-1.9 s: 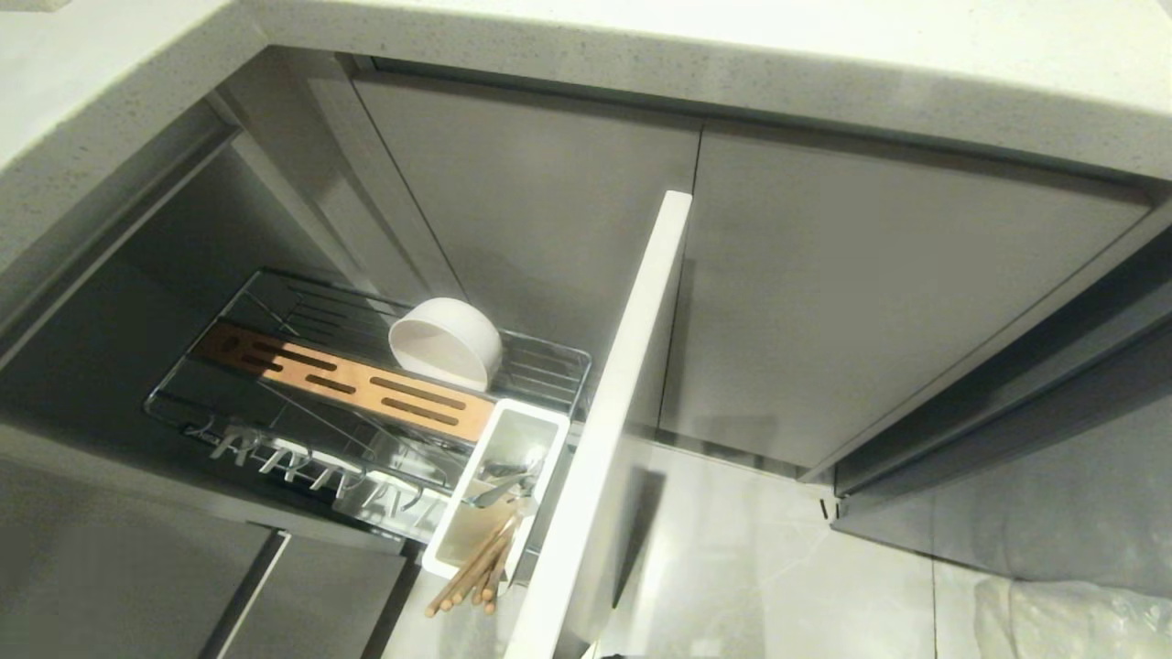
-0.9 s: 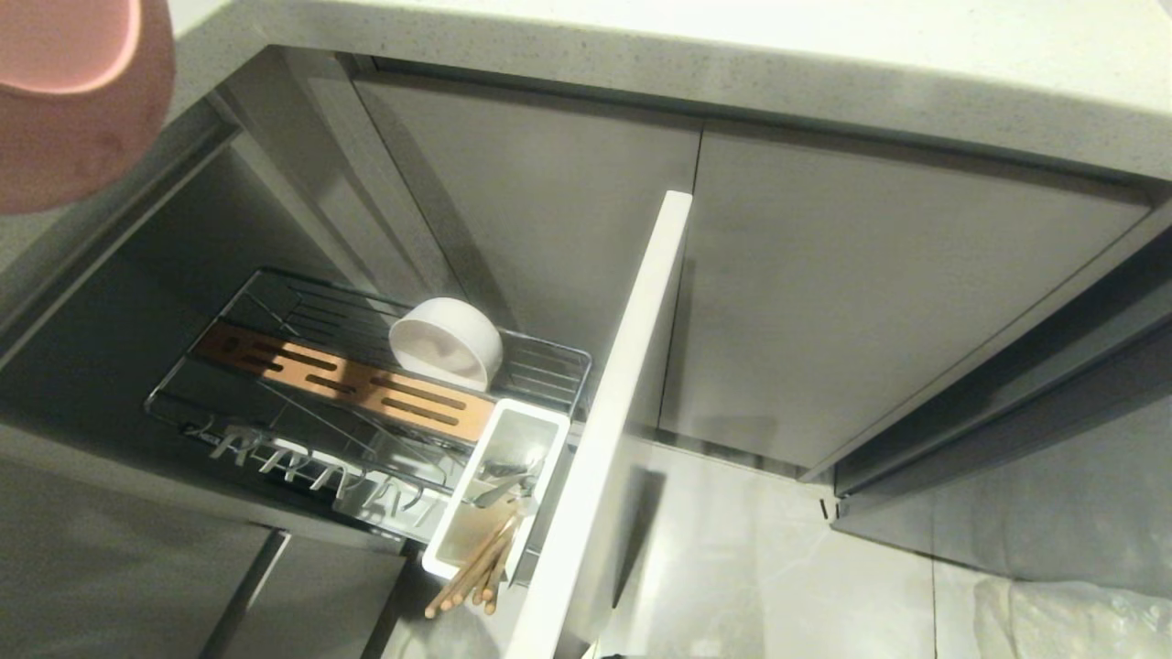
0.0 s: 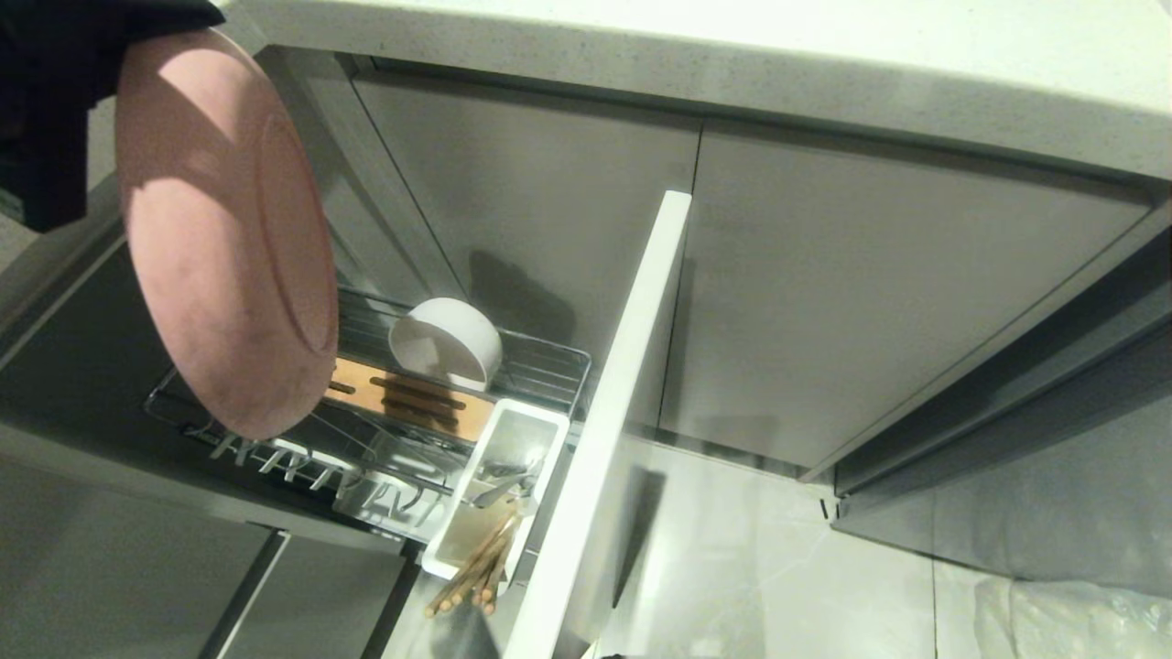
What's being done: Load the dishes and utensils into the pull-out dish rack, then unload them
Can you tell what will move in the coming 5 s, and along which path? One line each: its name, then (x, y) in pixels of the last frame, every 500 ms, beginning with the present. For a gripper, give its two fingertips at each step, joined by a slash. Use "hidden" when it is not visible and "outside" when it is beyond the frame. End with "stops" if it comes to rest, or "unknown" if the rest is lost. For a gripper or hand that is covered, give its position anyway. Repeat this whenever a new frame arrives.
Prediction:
pink plate: (227, 232) (285, 241) (317, 296) (351, 348) (363, 389) (369, 397) (377, 384) (372, 381) (365, 385) (359, 386) (354, 383)
robot's left gripper: (192, 16)/(194, 8) (255, 79)/(257, 73) (265, 138)/(267, 133) (309, 211)/(311, 206) (314, 255)/(316, 250) (310, 270)/(312, 266) (321, 280)/(322, 275) (299, 262)/(300, 258) (296, 280)/(298, 275) (288, 288)/(289, 284) (309, 305)/(310, 301)

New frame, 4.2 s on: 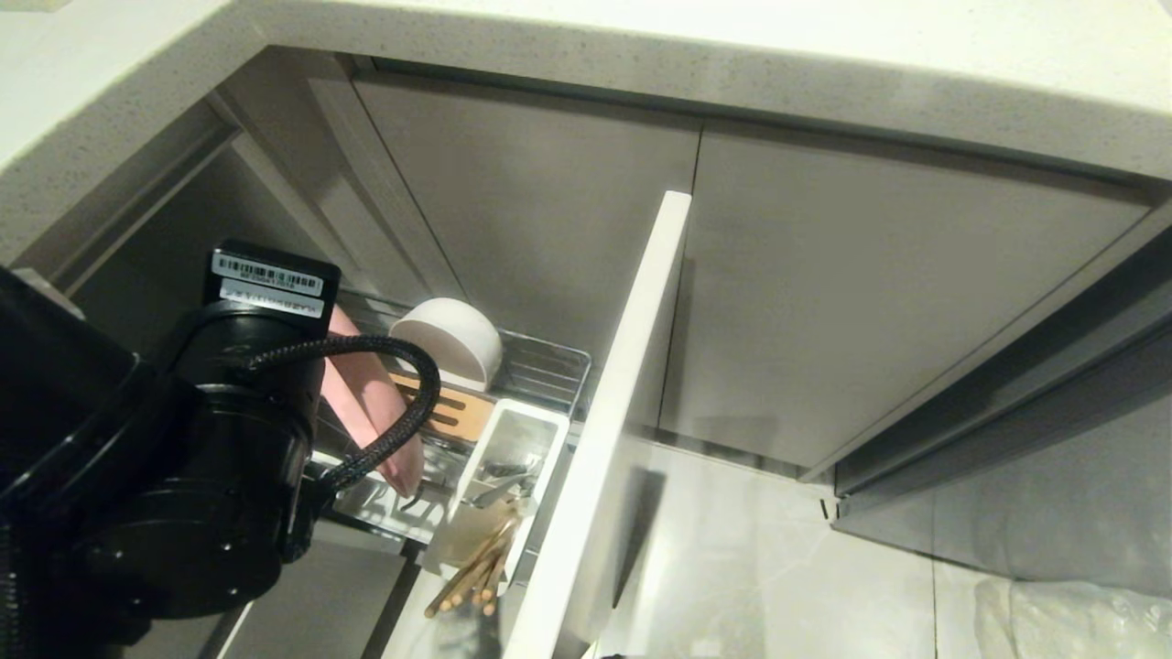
pink plate: (363, 388) (357, 385) (351, 382) (347, 379) (342, 379) (334, 386) (337, 400) (342, 414) (348, 418) stops
robot's left gripper: (292, 281)/(293, 277) (291, 294)/(292, 290) (322, 309)/(324, 306) (350, 319)/(352, 315) (349, 320)/(350, 317) (333, 319)/(334, 315) (308, 314)/(310, 310) (326, 352)/(328, 348) (336, 367)/(337, 364) (337, 368)/(339, 365) (348, 375)/(349, 372)

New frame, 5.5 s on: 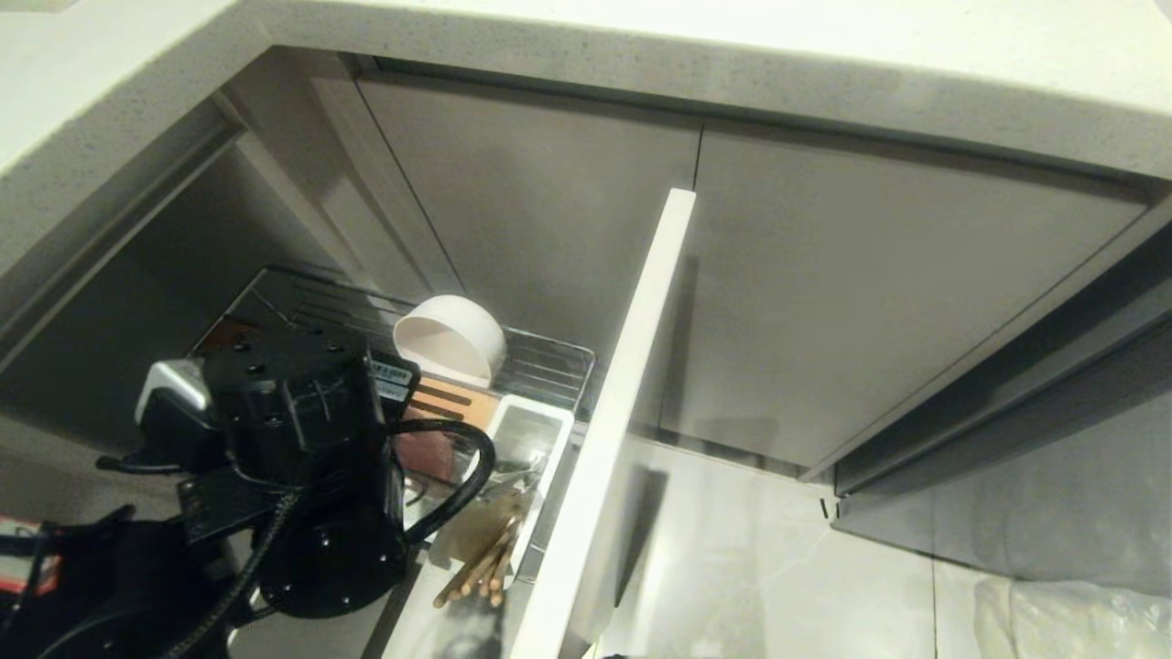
robot's left gripper: (348, 382)/(355, 369) (331, 407)/(368, 339) (299, 403)/(357, 311) (265, 370)/(312, 307) (183, 244)/(185, 242) outside outside outside outside outside outside

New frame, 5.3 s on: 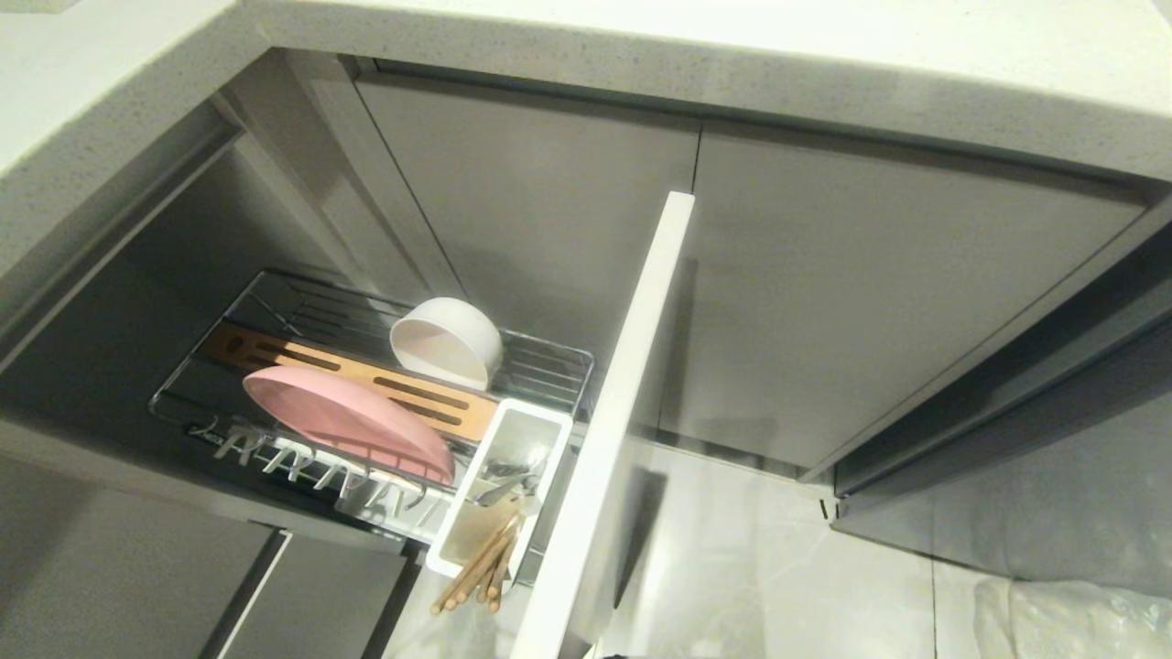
robot's left gripper: outside outside outside outside outside outside (185, 260)/(187, 258) (249, 363)/(261, 352) (224, 451)/(300, 375) (255, 475)/(347, 378) (283, 472)/(372, 374)

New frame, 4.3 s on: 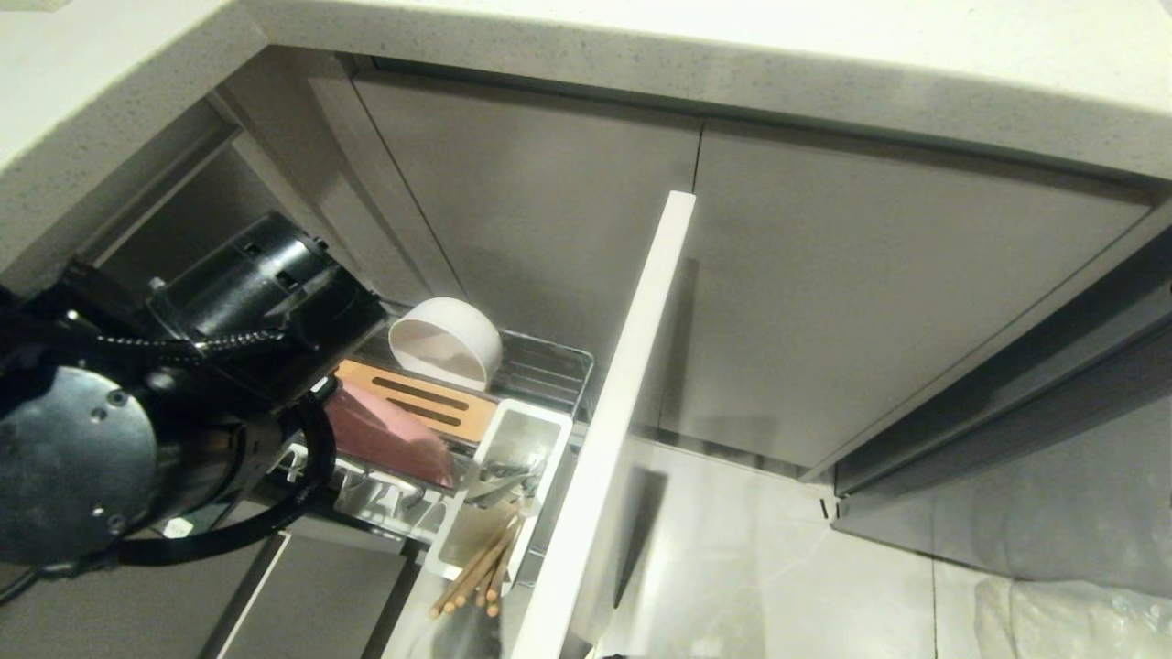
pink plate: (348, 427) (349, 427) (349, 428) (345, 426) (328, 411) (328, 361) (304, 274) (266, 174) (224, 132) (235, 60) (210, 19)
robot's left gripper: (228, 475)/(318, 384) (272, 470)/(363, 371) (299, 471)/(382, 373) (327, 439)/(363, 397) (327, 405)/(341, 389) (319, 332)/(333, 315) (306, 241)/(322, 220) (222, 64)/(244, 39) (178, 30)/(205, 9) outside outside

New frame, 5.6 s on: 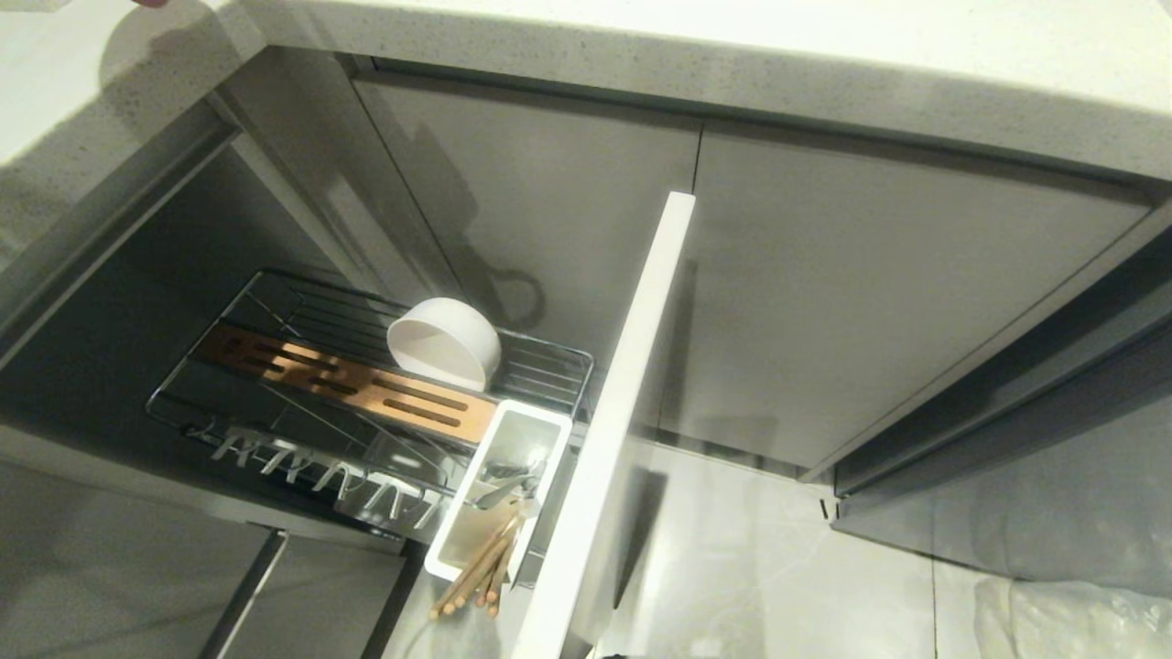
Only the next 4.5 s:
pink plate: (148, 0) (49, 0) hidden hidden hidden hidden hidden hidden hidden hidden

